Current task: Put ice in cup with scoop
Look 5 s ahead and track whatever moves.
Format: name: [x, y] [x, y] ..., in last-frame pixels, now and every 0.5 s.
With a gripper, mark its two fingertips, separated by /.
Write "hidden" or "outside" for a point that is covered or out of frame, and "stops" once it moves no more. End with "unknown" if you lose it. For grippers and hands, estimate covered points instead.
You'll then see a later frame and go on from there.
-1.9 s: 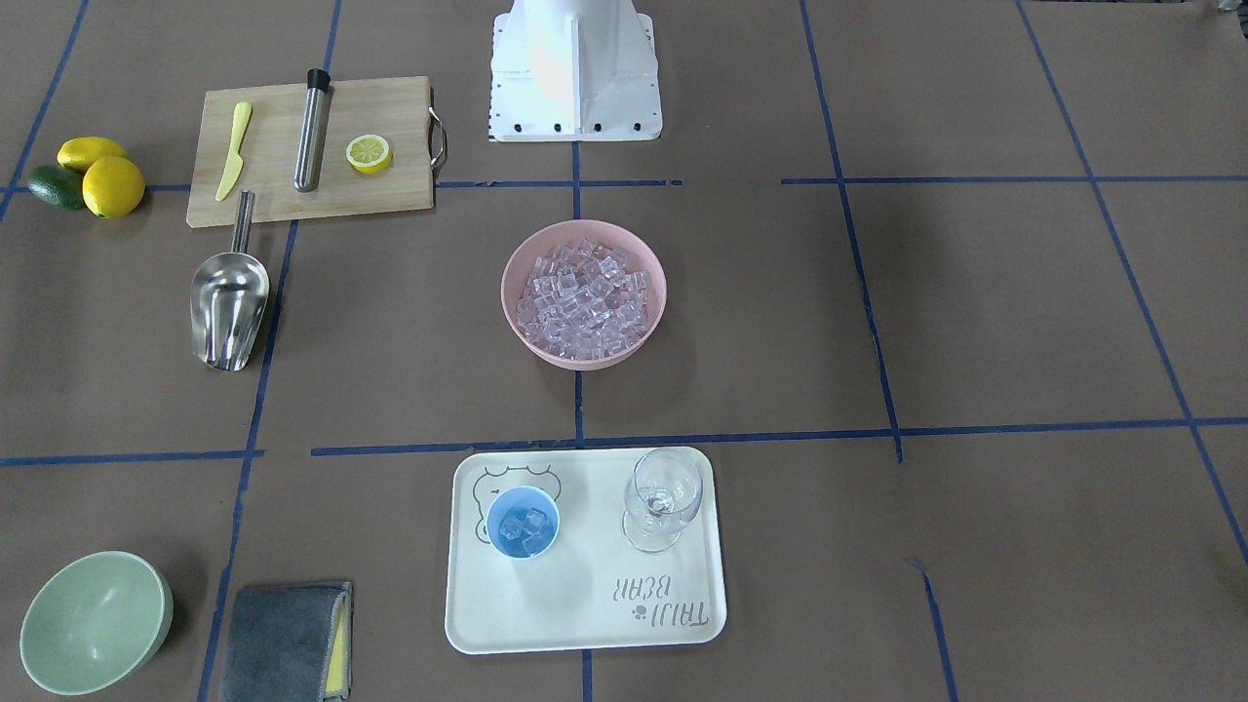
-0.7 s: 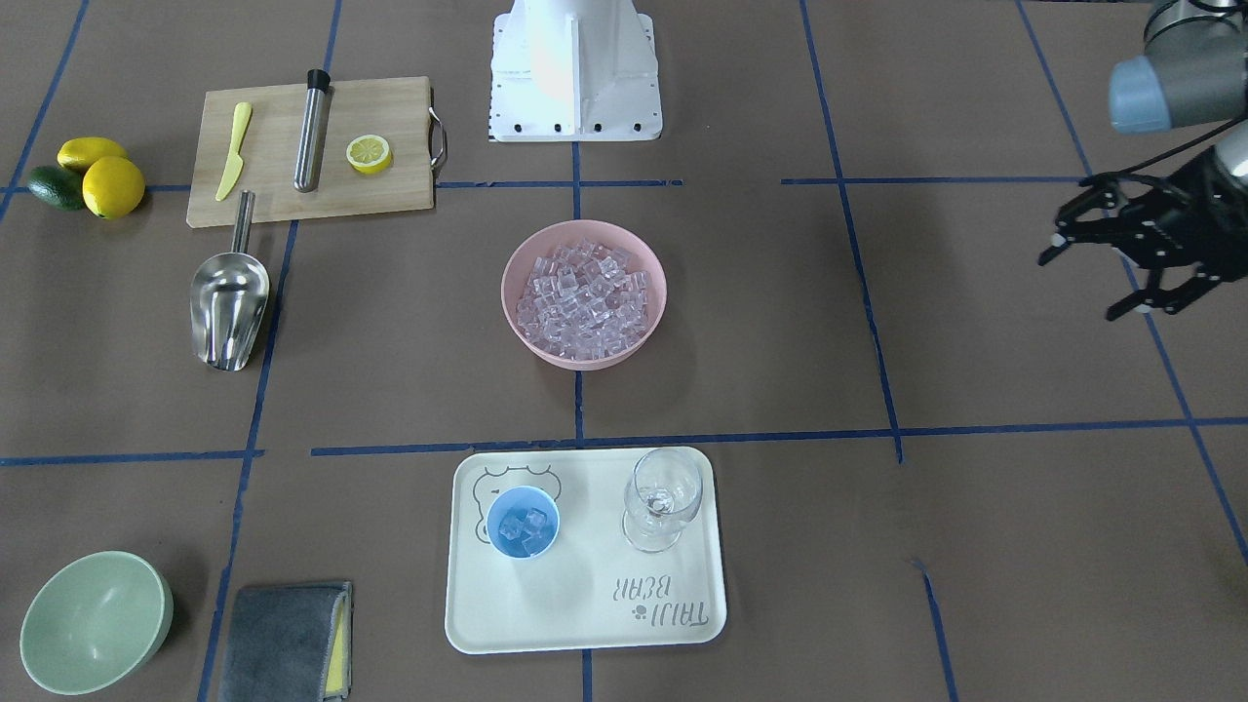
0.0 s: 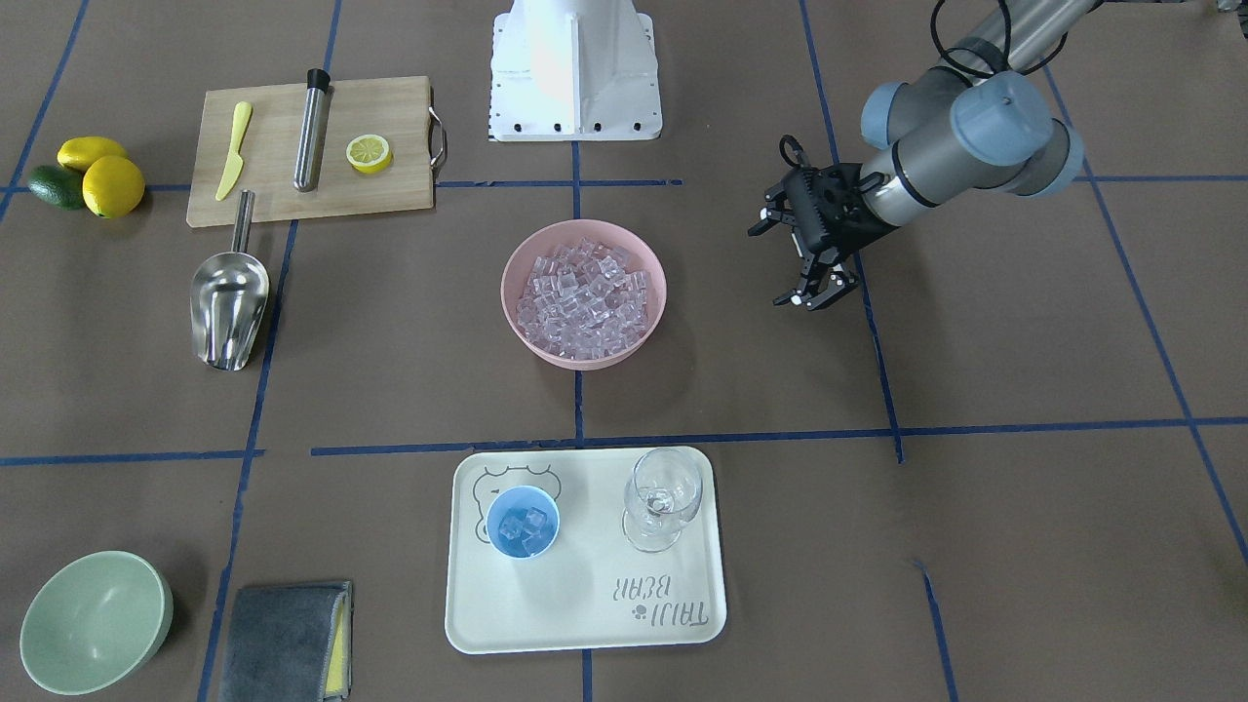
metal ice scoop: [230, 296] [230, 296] [230, 296] [230, 296] [230, 296] [230, 296] [230, 296] [231, 296] [232, 296] [241, 287] [298, 270]
robot's left gripper: [780, 300]/[755, 237] [714, 300]/[695, 240] [697, 307]/[679, 248] [693, 317]/[674, 259] [694, 318]/[674, 260] [696, 320]/[676, 262] stops
robot's right gripper: outside [75, 239]/outside [195, 205]/[120, 215] [265, 196]/[193, 200] [280, 226]/[212, 224] [275, 228]/[209, 227] [281, 229]/[217, 228] [281, 235]/[221, 234] [266, 243]/[238, 242] [266, 235]/[250, 235] [270, 203]/[254, 207]

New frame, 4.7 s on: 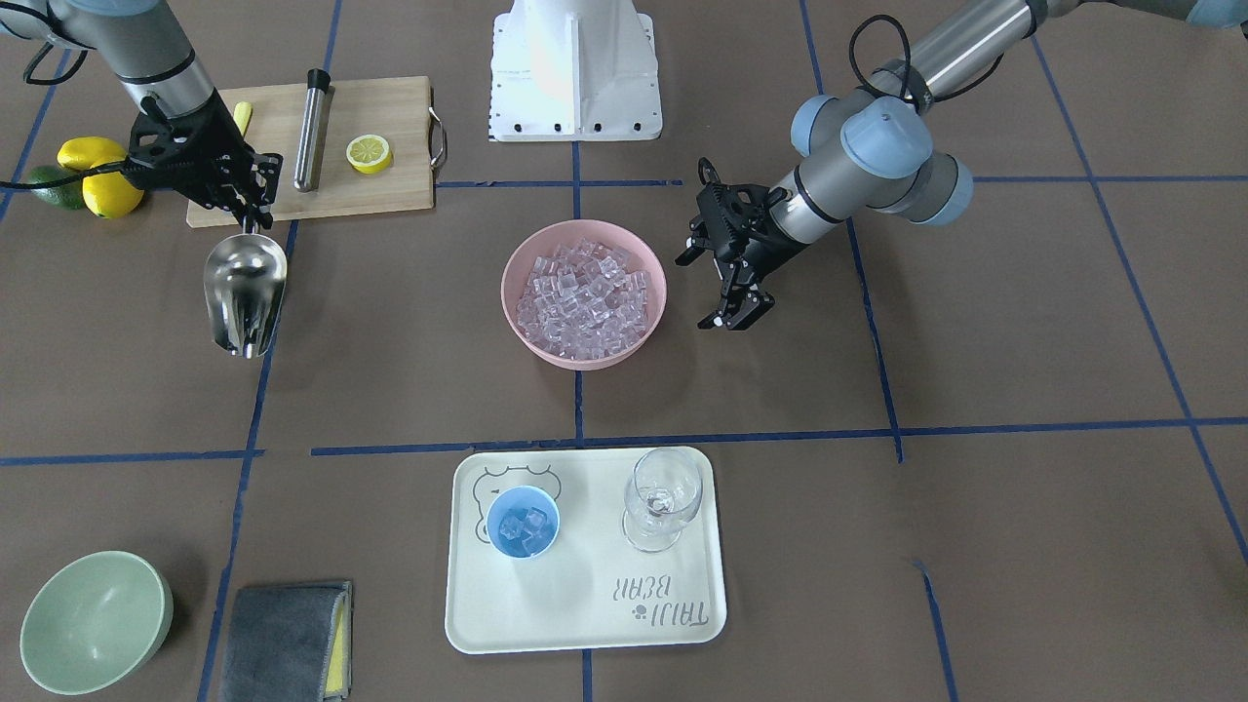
metal ice scoop: [246, 283] [325, 264] [401, 244] [445, 226] [488, 207] [492, 216] [490, 215] [487, 211] [488, 212] [498, 222] [507, 232]
robot's right gripper: [268, 225]/[252, 227] [283, 197]/[267, 202] [381, 186]/[365, 194] [429, 163]/[413, 172] [452, 148]/[436, 158] [443, 159]/[429, 168] [450, 163]/[438, 174] [441, 159]/[431, 171] [444, 159]/[436, 171] [456, 171]/[449, 183] [465, 190]/[458, 202]

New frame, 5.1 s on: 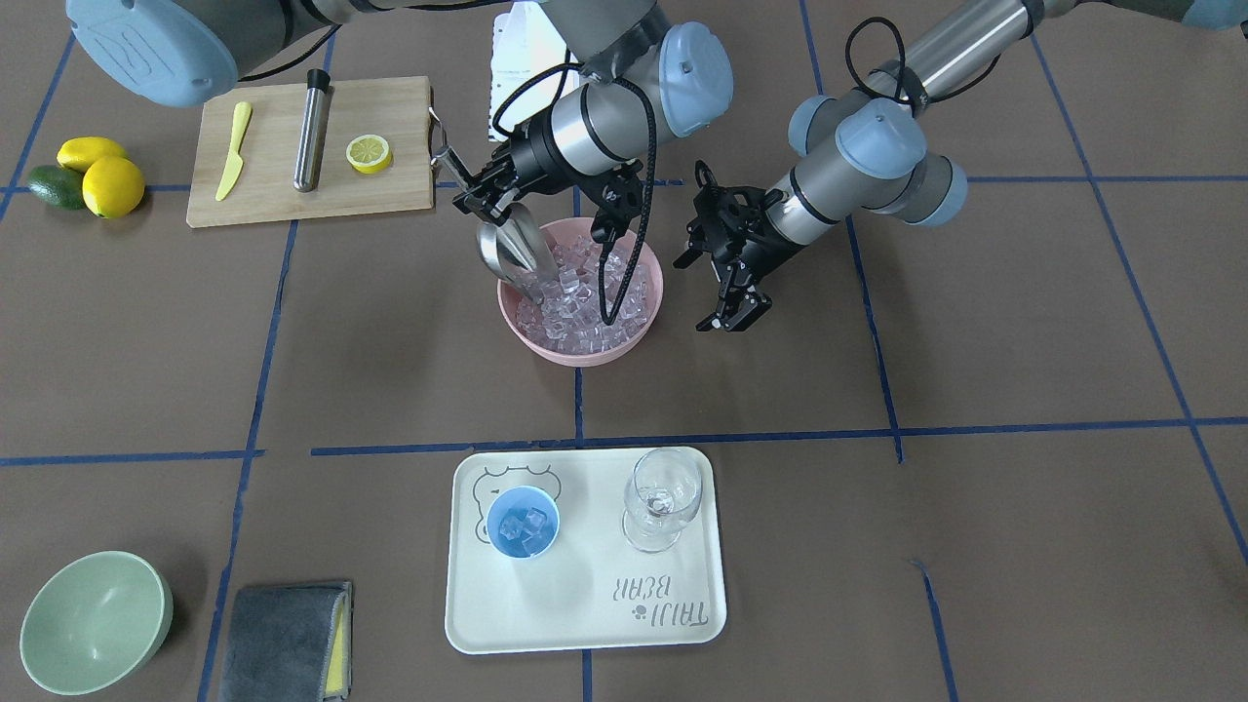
metal ice scoop: [509, 234] [511, 250] [513, 267] [516, 279] [521, 278] [525, 277] [529, 270] [534, 260] [539, 254] [518, 280] [488, 316]
robot's right gripper: [466, 193]/[459, 205] [475, 207]/[469, 219] [464, 227]/[458, 240] [459, 250]/[452, 262] [450, 244]/[443, 257] [466, 249]/[458, 261] [470, 242]/[462, 255] [473, 234]/[465, 246] [473, 228]/[466, 240] [467, 233]/[458, 245] [438, 260]/[425, 271]

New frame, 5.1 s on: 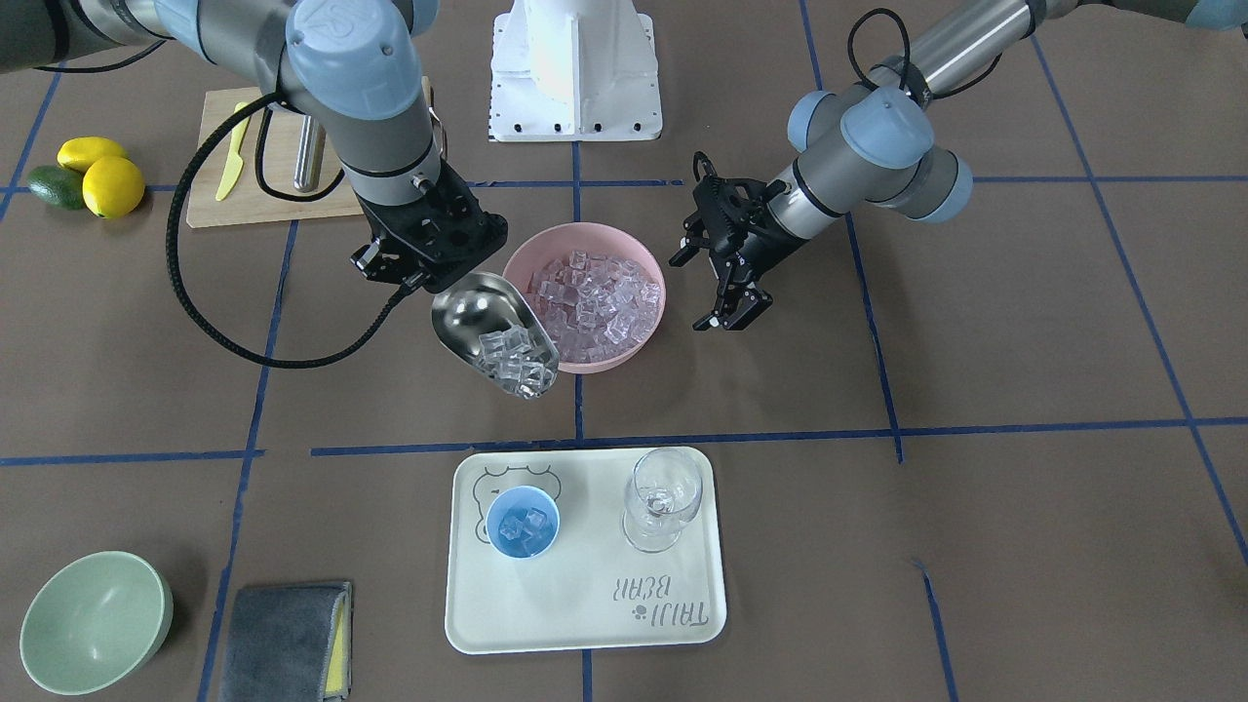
metal ice scoop: [484, 322] [478, 359] [472, 396] [468, 423] [466, 422] [460, 420] [384, 394] [295, 365] [211, 339] [186, 332] [166, 325]
robot's left gripper: [697, 327]/[673, 269] [697, 327]/[674, 269] [698, 328]/[675, 270] [699, 328]/[675, 270] [698, 328]/[675, 270] [698, 328]/[675, 270] [713, 339]/[687, 281] [759, 359]/[726, 301] [858, 376]/[815, 320] [949, 368]/[905, 314] [1023, 377]/[967, 325]
robot's right gripper: [439, 269]/[425, 279] [432, 315]/[416, 325] [439, 337]/[422, 346] [429, 336]/[412, 346] [414, 326]/[397, 337] [418, 326]/[401, 337] [387, 306]/[368, 314] [307, 288]/[288, 291] [218, 257]/[199, 258] [170, 248]/[151, 249] [201, 266]/[185, 266]

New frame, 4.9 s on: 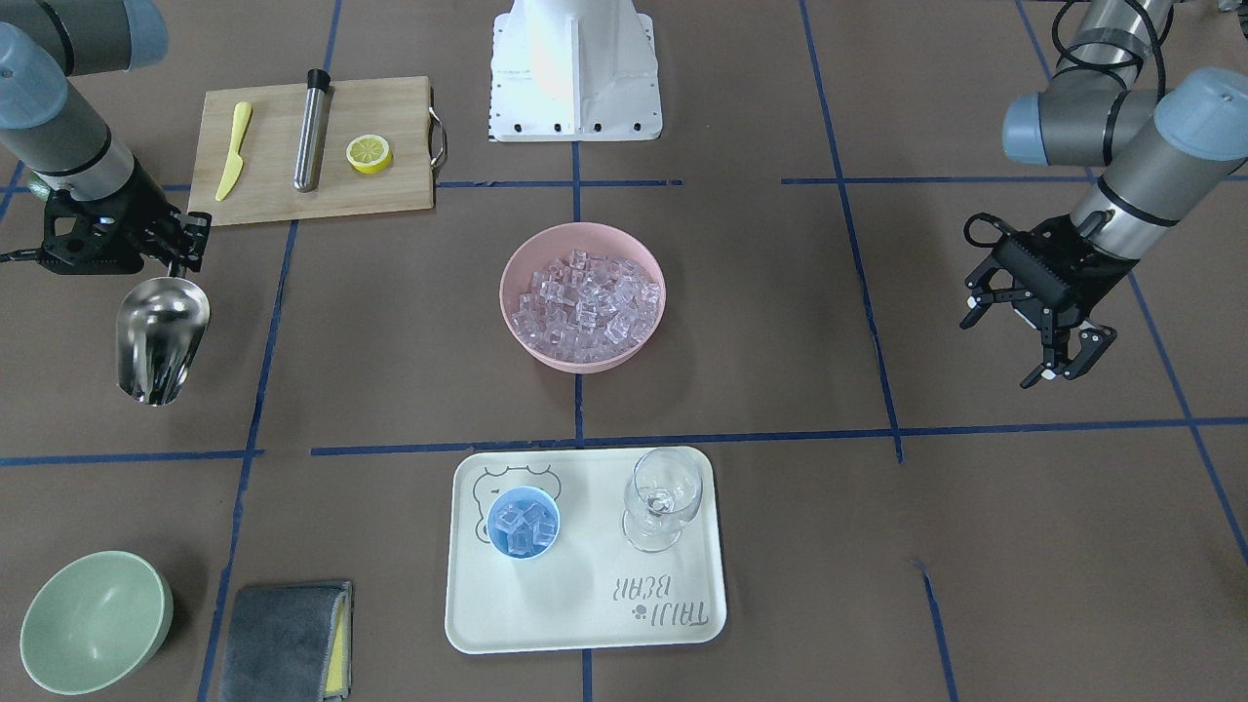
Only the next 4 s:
metal ice scoop: [164, 326] [182, 320] [199, 315] stops
robot's left gripper: [1019, 376]/[964, 324] [1033, 377]/[975, 325] [1053, 378]/[992, 327] [1095, 374]/[1027, 327] outside/[1171, 322] outside outside outside outside
robot's right gripper: [197, 265]/[180, 265] [223, 261]/[208, 261] [229, 259]/[213, 260] [246, 255]/[188, 258] [139, 270]/[64, 268] outside outside outside outside

